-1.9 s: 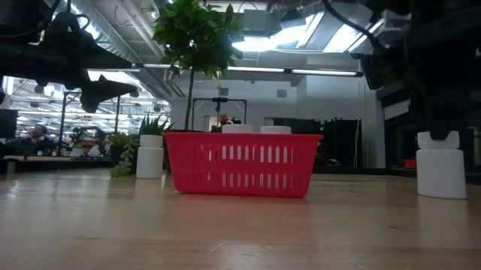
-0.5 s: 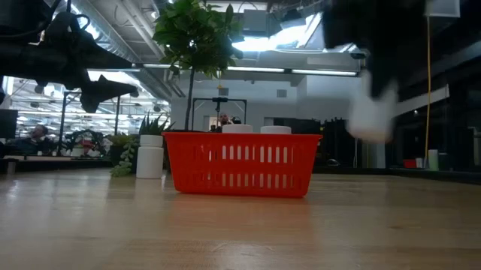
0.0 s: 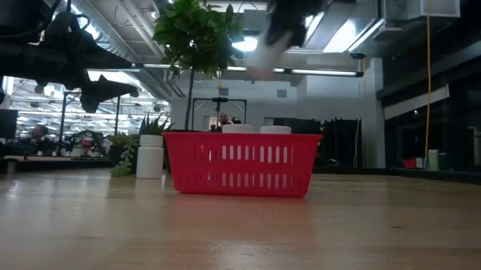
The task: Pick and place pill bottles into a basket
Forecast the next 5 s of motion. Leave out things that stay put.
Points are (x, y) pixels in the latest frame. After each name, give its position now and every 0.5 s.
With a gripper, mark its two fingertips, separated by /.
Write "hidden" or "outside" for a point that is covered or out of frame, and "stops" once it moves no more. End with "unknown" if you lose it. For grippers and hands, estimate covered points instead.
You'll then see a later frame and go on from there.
white pill bottle: (270, 52) (213, 76) (209, 109) (210, 131) (215, 156) stops
white pill bottle: (238, 157) (238, 157) (238, 157) (237, 157) (250, 157) stops
robot's left gripper: (136, 88)/(131, 67) (136, 88)/(131, 67) (135, 88)/(130, 66) (135, 89)/(131, 68) (136, 89)/(131, 69) (136, 90)/(131, 69) (136, 90)/(131, 69) (136, 89)/(130, 70) (136, 98)/(132, 80) (134, 118)/(133, 99) (129, 135)/(134, 116)
robot's right gripper: (260, 40)/(261, 53) (212, 68)/(214, 79) (208, 99)/(210, 108) (210, 118)/(212, 125) (216, 145)/(217, 149) (216, 144)/(218, 150) (201, 105)/(204, 113) outside outside outside outside

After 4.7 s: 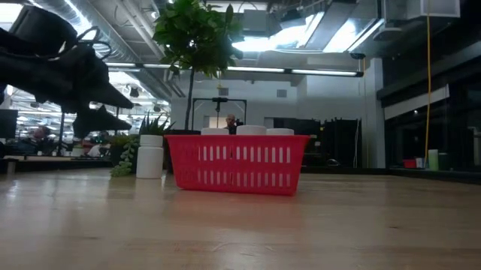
white pill bottle: hidden hidden hidden hidden (322, 24) (239, 7) (215, 49) (212, 101) (211, 122) (208, 139) (201, 151)
robot's left gripper: (132, 127)/(133, 109) (129, 135)/(134, 116) (130, 135)/(137, 115) stops
robot's right gripper: outside outside outside outside (366, 30)/(356, 50) outside (210, 59)/(210, 70) (214, 94)/(212, 101) (212, 124)/(211, 127) (216, 140)/(213, 142) (216, 135)/(212, 140)

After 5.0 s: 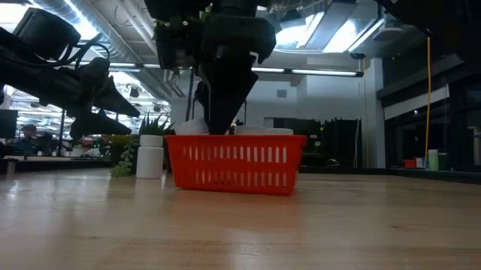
robot's right gripper: (216, 135)/(212, 140) (212, 124)/(209, 131) (220, 125)/(217, 131) (220, 125)/(216, 131) (203, 95)/(201, 105) (186, 89)/(184, 99) (184, 95)/(184, 104) (182, 93)/(182, 105) (193, 115)/(192, 124) (188, 117)/(189, 126) (188, 116)/(188, 123)

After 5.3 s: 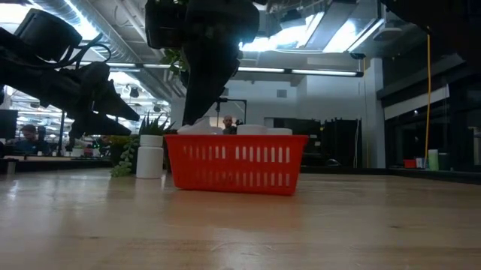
white pill bottle: (206, 148) (207, 149) (209, 150) (210, 151) (210, 151) (210, 151) (210, 151) (211, 152) (212, 152) stops
robot's right gripper: (188, 117)/(188, 122) (188, 116)/(186, 122) (188, 115)/(185, 123) (180, 87)/(179, 99) (192, 89)/(189, 103) (191, 89)/(186, 107) (195, 114)/(190, 130) (191, 119)/(188, 130) (191, 120)/(188, 129) (191, 121)/(188, 129) (197, 122)/(194, 129)

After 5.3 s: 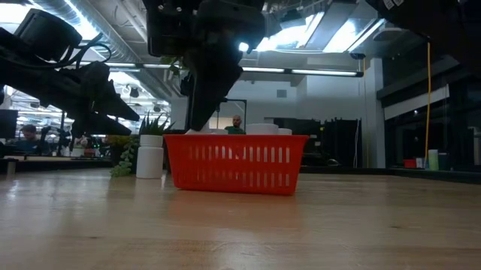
white pill bottle: (218, 154) (191, 124) (182, 97) (168, 51) (188, 18) hidden hidden (186, 61) (130, 144) (106, 154) (81, 164)
robot's left gripper: (132, 132)/(139, 119) (132, 132)/(139, 119) (132, 132)/(139, 119) (132, 133)/(139, 120) (132, 133)/(138, 120) (131, 137)/(136, 124) (129, 141)/(133, 126) (128, 141)/(132, 127) (128, 142)/(132, 127) (129, 141)/(132, 126) (141, 88)/(130, 64)
robot's right gripper: (195, 121)/(192, 128) (180, 97)/(180, 105) (177, 78)/(179, 88) (152, 1)/(156, 18) (180, 2)/(182, 16) outside outside (192, 24)/(196, 38) (190, 40)/(191, 45) (191, 38)/(192, 47) (183, 8)/(184, 20)

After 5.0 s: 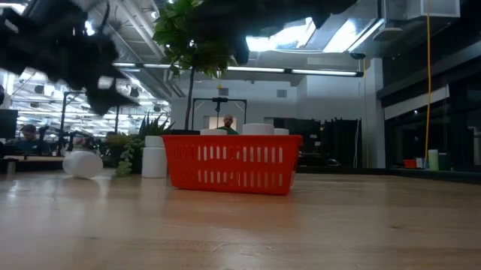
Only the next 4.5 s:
white pill bottle: (83, 164) (65, 164) (65, 164) (79, 164) (92, 164) (87, 164) (70, 164) (67, 164) (74, 164) (77, 164)
robot's left gripper: (140, 97)/(131, 75) (76, 65)/(42, 27) (65, 105)/(27, 68) (69, 123)/(36, 92) (49, 120)/(9, 61) (124, 104)/(77, 92) (104, 138)/(58, 126) (88, 174)/(35, 165) (94, 173)/(69, 170) (98, 175)/(60, 168)
robot's right gripper: (183, 10)/(185, 22) outside/(180, 5) outside/(180, 4) outside outside outside/(184, 2) outside outside outside outside

